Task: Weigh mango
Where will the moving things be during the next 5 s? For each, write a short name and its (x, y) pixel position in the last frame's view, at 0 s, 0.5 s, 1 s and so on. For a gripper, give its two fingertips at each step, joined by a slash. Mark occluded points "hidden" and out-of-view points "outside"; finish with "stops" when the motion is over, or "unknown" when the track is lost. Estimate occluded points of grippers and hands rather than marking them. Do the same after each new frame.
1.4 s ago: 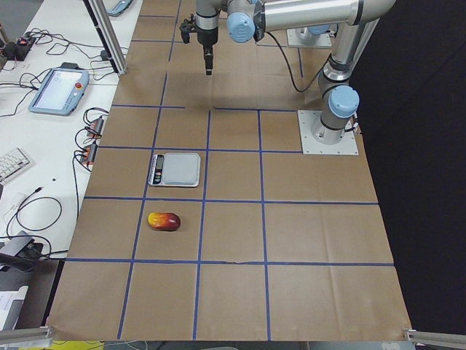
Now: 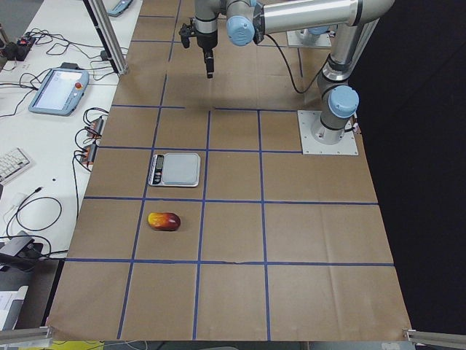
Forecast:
red-yellow mango: (164, 221) (164, 221) (164, 221) (164, 221) (166, 201) (169, 182) (172, 162) (175, 161) stops
black robot gripper: (210, 77)/(210, 73) (202, 109)/(202, 103) (181, 169)/(182, 159) (158, 233)/(159, 217) (160, 214)/(162, 198) (163, 193)/(165, 178) (167, 172)/(168, 158) (168, 172)/(170, 157) (176, 148)/(177, 135) (187, 108)/(188, 98) (198, 68)/(199, 62)

